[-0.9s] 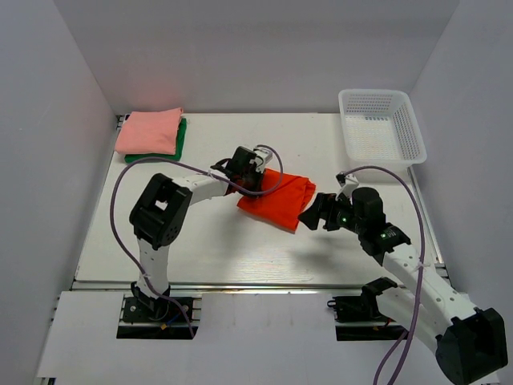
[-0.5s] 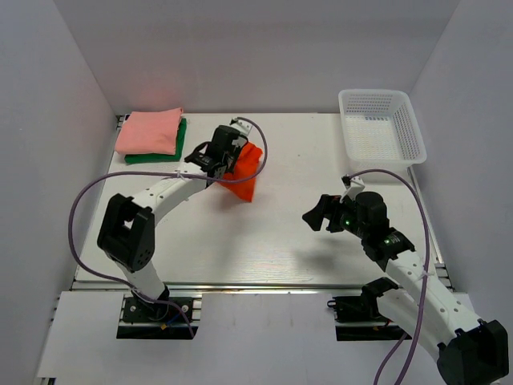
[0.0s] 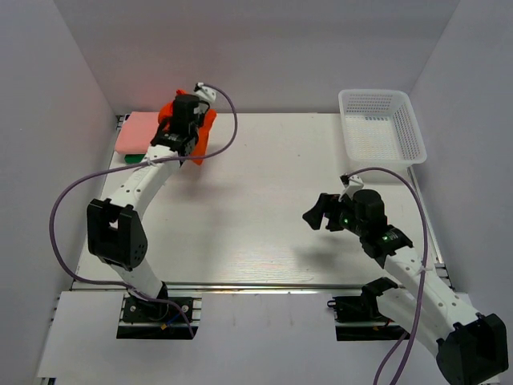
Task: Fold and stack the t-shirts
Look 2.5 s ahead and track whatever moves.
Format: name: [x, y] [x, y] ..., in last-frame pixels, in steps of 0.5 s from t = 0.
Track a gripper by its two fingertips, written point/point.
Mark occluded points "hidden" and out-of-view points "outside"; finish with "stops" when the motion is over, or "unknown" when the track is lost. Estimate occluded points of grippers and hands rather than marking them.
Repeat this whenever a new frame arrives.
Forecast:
red-orange folded t-shirt: [188, 127] [167, 117] [155, 126] [150, 126] [147, 125] [144, 126]
robot's left gripper: [178, 120]/[181, 122] [154, 106]/[156, 107] [132, 111]/[136, 112] [116, 110]/[141, 119] [150, 112]/[174, 115] [205, 160]/[229, 164]
robot's right gripper: [304, 214]/[325, 213] [299, 201]/[320, 200] [295, 196]/[317, 195] [292, 193]/[313, 193] [290, 191]/[310, 191] [299, 207]/[319, 206]

